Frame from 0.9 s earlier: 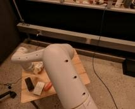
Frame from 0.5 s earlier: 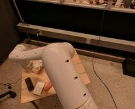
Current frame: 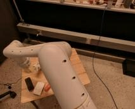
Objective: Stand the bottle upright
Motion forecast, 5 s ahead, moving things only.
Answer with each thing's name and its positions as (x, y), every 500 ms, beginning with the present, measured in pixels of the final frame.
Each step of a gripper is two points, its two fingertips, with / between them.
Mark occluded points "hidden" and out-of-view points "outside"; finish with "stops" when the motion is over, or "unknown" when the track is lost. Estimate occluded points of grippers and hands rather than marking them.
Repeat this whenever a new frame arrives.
clear plastic bottle: (37, 67) (35, 67) (37, 68) (39, 67) (37, 66) (35, 65) (34, 65) (34, 65) (36, 68) (36, 68) (35, 67)
robot's right gripper: (31, 71)/(30, 71) (29, 68)/(28, 68) (30, 67)/(29, 67) (32, 66)/(31, 65) (31, 64)/(30, 64) (27, 62)/(26, 62) (27, 62)/(26, 62) (27, 62)/(27, 62) (29, 66)/(29, 66) (30, 69)/(29, 69) (29, 66)/(28, 66)

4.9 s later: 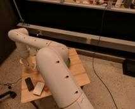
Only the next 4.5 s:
clear plastic bottle: (35, 67) (34, 67) (34, 67) (34, 68) (34, 68) (34, 68) (34, 68) (34, 68) (34, 68) (31, 73)
robot's right gripper: (29, 67)/(28, 67) (28, 66)/(27, 66) (28, 67)/(28, 67) (28, 67)/(27, 67) (28, 67)/(27, 67) (28, 67)/(27, 67) (28, 67)/(27, 67) (30, 66)/(24, 65) (33, 66)/(20, 64) (34, 67)/(20, 64)

